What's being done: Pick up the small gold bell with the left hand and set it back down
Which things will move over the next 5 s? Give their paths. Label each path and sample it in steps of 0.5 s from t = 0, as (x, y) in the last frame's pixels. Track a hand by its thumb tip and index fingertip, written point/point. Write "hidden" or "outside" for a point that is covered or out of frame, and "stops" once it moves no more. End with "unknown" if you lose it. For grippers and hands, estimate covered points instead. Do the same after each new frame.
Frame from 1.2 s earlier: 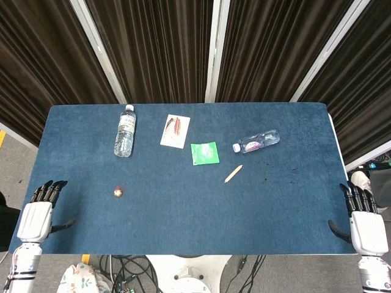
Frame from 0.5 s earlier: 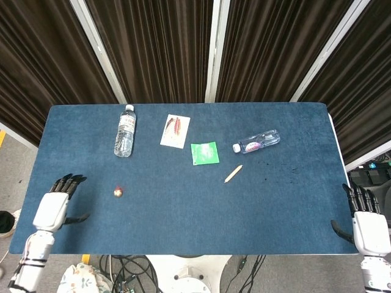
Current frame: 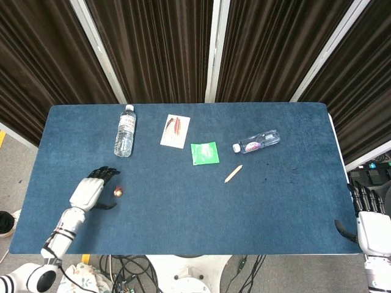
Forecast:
small gold bell: (118, 192) (118, 192) (118, 192) (119, 192) (119, 192) (119, 192) (109, 183) (97, 172) (101, 172) (100, 171) (113, 180)
left robot hand: (116, 203)/(120, 172) (117, 200)/(121, 181) (117, 194)/(118, 186) (116, 192)/(117, 187) (116, 191)/(117, 187) (116, 191)/(117, 186) (107, 182)/(107, 178) (94, 171)/(93, 168) (96, 172)/(95, 168) (97, 171)/(95, 168) (110, 180)/(109, 176)

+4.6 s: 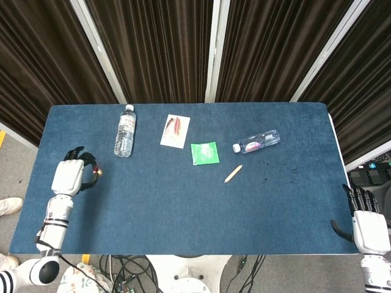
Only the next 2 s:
small gold bell: (99, 172) (116, 183) (122, 186) stops
left robot hand: (97, 172)/(95, 168) (113, 182)/(112, 178) (119, 186)/(119, 182) (119, 186)/(118, 183) (114, 195)/(115, 167)

